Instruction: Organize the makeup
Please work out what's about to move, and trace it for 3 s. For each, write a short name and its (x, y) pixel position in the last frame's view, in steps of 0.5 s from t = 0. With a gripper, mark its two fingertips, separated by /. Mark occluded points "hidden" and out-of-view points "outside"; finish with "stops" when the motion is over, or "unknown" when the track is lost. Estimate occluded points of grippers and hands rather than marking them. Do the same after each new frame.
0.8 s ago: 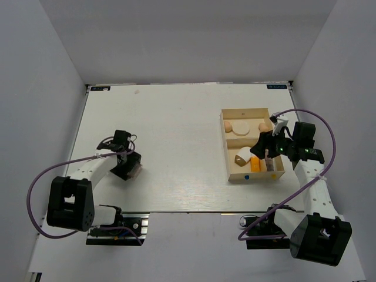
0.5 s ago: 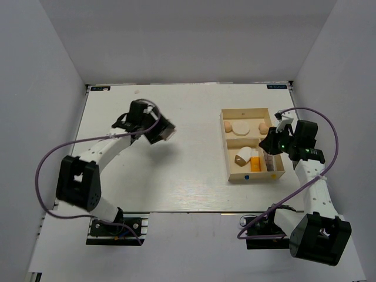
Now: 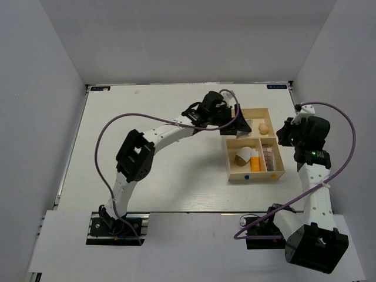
small eyeshadow palette: (244, 129) (269, 142) (273, 144) (274, 145) (273, 151) (271, 155) (271, 157)
robot's left gripper: (238, 133)/(250, 130) (264, 145)/(274, 143) (269, 149)/(279, 147) (270, 148)/(280, 149) (267, 145)/(278, 149) (267, 143)/(279, 148) (257, 130)/(272, 133)
robot's right gripper: (278, 132)/(278, 132) (292, 129)/(292, 129) (294, 129)/(294, 129) (292, 129)/(292, 129) (291, 129)/(291, 129) (291, 129)/(291, 129) (278, 123)/(285, 123)

